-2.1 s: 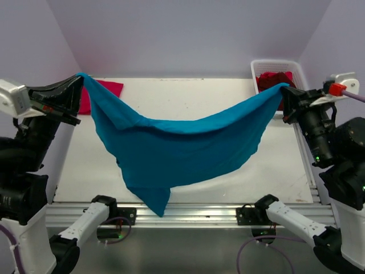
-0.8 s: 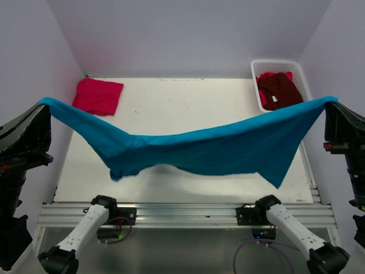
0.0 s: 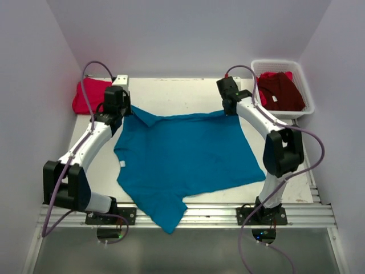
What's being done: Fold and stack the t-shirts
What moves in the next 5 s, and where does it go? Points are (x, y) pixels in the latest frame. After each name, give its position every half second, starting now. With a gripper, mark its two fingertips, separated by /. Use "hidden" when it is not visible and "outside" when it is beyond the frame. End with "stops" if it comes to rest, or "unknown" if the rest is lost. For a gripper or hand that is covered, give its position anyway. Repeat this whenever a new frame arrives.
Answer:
teal t-shirt: (183, 158) (182, 146) (185, 141) (184, 149) stops
robot's left gripper: (128, 106)/(128, 106) (130, 89)/(130, 89) (127, 89)/(127, 89) (126, 111)/(126, 111) (125, 115)/(125, 115) (127, 119)/(127, 119) (126, 120)/(126, 120) (127, 126)/(127, 126) (115, 121)/(133, 116) (145, 114)/(145, 114) (150, 119)/(150, 119)
robot's right gripper: (236, 112)/(236, 112) (240, 94)/(240, 94) (249, 99)/(249, 99) (249, 117)/(249, 117) (250, 120)/(250, 120) (249, 120)/(249, 120) (249, 121)/(249, 121) (249, 122)/(249, 122) (237, 118)/(255, 121) (213, 119)/(213, 119) (179, 130)/(179, 130)

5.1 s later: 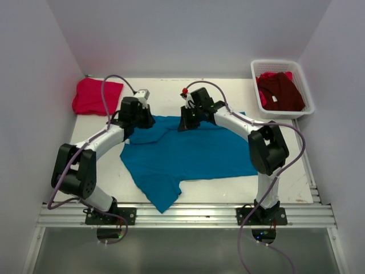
robot's left gripper: (156, 122)/(156, 122) (162, 132)/(162, 132) (159, 133)/(159, 133) (157, 131)/(157, 131) (145, 126)/(145, 126) (143, 134)/(143, 134) stops
robot's right gripper: (179, 130)/(179, 130) (186, 132)/(186, 132) (190, 135)/(190, 135) (183, 137)/(188, 136) (163, 134)/(168, 134) (155, 139)/(159, 139) (154, 135)/(155, 135) (161, 138)/(161, 138) (159, 134)/(159, 134) (156, 133)/(163, 130) (162, 134)/(168, 131)

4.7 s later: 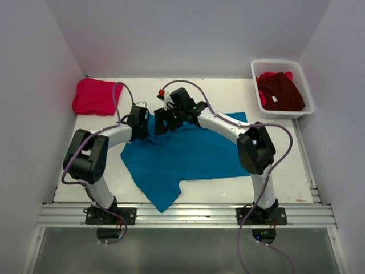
robot's right gripper: (155, 133)/(165, 129) (165, 139)/(168, 138) (165, 143)/(168, 143) (162, 145)/(165, 145) (158, 139)/(162, 138) (163, 139)/(166, 138) (163, 143)/(168, 141) (162, 142)/(167, 141) (157, 137)/(162, 135) (159, 140)/(164, 138) (164, 141)/(164, 141)

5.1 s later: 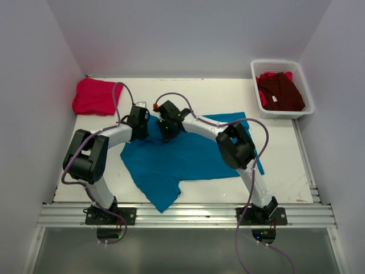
robot's right gripper: (164, 141)/(164, 141) (163, 132)/(163, 132) (162, 139)/(166, 137) (160, 143)/(164, 141) (160, 143)/(164, 140) (162, 140)/(165, 138) (163, 141)/(166, 139) (163, 142)/(164, 141) (164, 141)/(164, 141) (165, 136)/(165, 136) (164, 130)/(164, 130)

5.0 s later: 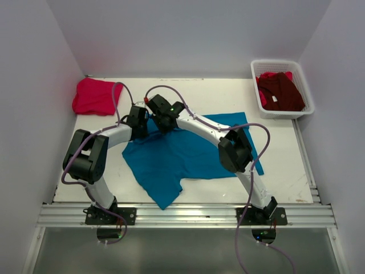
teal t-shirt: (185, 151) (185, 151) (185, 151) (185, 151) (185, 151) (185, 151) (183, 150) (180, 149) (175, 147) (171, 145) (171, 145)
robot's left gripper: (144, 134)/(144, 134) (144, 134)/(144, 134) (144, 134)/(144, 134) (134, 131)/(134, 131) (138, 123)/(138, 123) (149, 126)/(149, 126) (140, 127)/(140, 127) (138, 124)/(138, 124) (133, 118)/(133, 118) (132, 117)/(132, 117) (129, 120)/(129, 120)
robot's right gripper: (165, 130)/(165, 130) (168, 124)/(168, 124) (176, 124)/(182, 120) (221, 121)/(221, 121) (221, 122)/(221, 122) (221, 122)/(221, 122) (221, 123)/(221, 123) (222, 122)/(222, 122) (229, 119)/(229, 119) (227, 123)/(227, 123) (229, 124)/(229, 124)

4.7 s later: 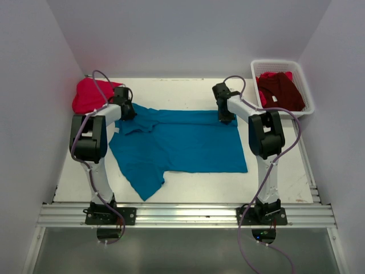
robot's left gripper: (132, 117)/(132, 117) (122, 105)/(124, 104) (128, 127)/(128, 127) (134, 151)/(149, 147) (140, 182)/(156, 180) (146, 189)/(161, 196) (143, 193)/(150, 197) (142, 198)/(150, 202) (146, 202)/(146, 202) (153, 189)/(153, 189) (150, 184)/(150, 184)
robot's right gripper: (227, 123)/(227, 123) (232, 115)/(232, 115) (232, 125)/(232, 125) (227, 144)/(236, 145) (225, 149)/(238, 150) (225, 149)/(238, 150) (226, 149)/(238, 150) (227, 149)/(239, 150) (232, 149)/(237, 150) (237, 154)/(239, 154) (233, 161)/(249, 164)

